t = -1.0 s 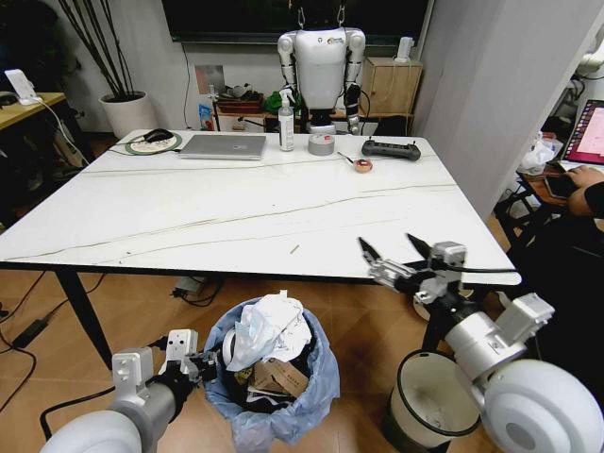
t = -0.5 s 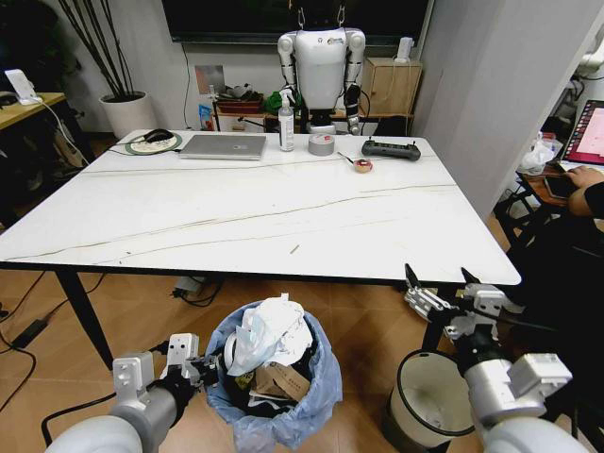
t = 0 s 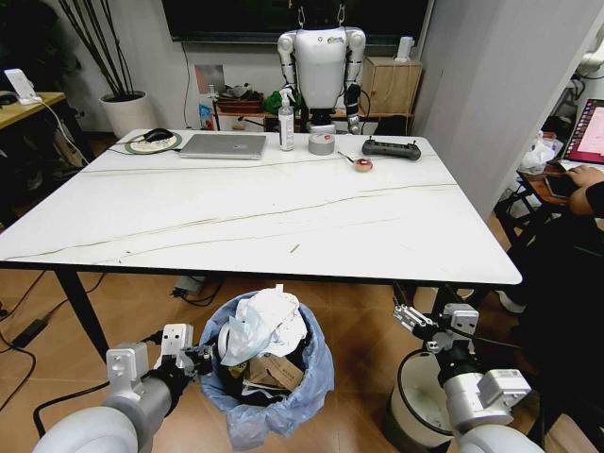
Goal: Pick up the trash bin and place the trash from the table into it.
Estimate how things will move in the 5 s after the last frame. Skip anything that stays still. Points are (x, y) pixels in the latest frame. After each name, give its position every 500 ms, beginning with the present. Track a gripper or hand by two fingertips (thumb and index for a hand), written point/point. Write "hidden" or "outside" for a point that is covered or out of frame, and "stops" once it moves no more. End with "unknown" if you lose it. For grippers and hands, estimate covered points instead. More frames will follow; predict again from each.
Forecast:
trash bin with blue liner: (266, 366) (258, 363) (254, 367) (248, 371) (244, 373) (243, 374) stops
human hand: (566, 173)/(570, 168) (570, 168)/(574, 163) (574, 162)/(579, 157) (579, 156)/(584, 151) (584, 150)/(589, 146) (590, 144)/(594, 140) (595, 138)/(600, 134) outside outside outside outside
robot's left gripper: (216, 339)/(216, 339) (211, 341)/(211, 341) (201, 353)/(201, 353) (196, 356)/(196, 356) (192, 358)/(192, 358) (191, 361)/(191, 361) stops
robot's right gripper: (443, 288)/(399, 286) (444, 296)/(400, 294) (446, 296)/(403, 293) (443, 301)/(400, 298) (443, 305)/(401, 302) (447, 313)/(404, 308) (448, 317)/(404, 312) (443, 317)/(401, 312) (440, 318)/(399, 312) (447, 315)/(404, 306) (448, 315)/(405, 307)

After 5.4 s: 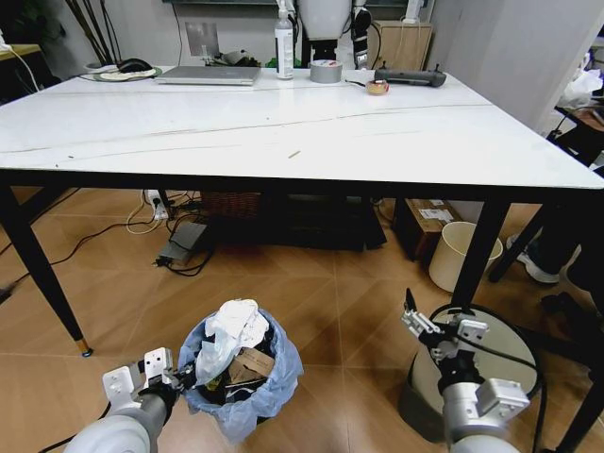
trash bin with blue liner: (240, 372) (241, 372) (243, 373) (242, 377) (234, 385) (229, 390) (226, 391) stops
robot's left gripper: (192, 364)/(192, 364) (193, 364)/(193, 364) (194, 364)/(194, 364) (193, 371)/(193, 371) (185, 384)/(185, 384) (183, 387)/(184, 387) (181, 388)/(181, 388) (173, 393)/(185, 387) (160, 391)/(192, 375) (144, 356)/(185, 343) (149, 293)/(195, 295)
robot's right gripper: (457, 301)/(412, 293) (460, 293)/(414, 283) (469, 286)/(421, 276) (470, 286)/(422, 276) (475, 285)/(426, 275) (475, 289)/(426, 279) (476, 289)/(426, 279) (476, 287)/(426, 277) (476, 287)/(426, 277) (470, 288)/(422, 278) (457, 292)/(412, 282)

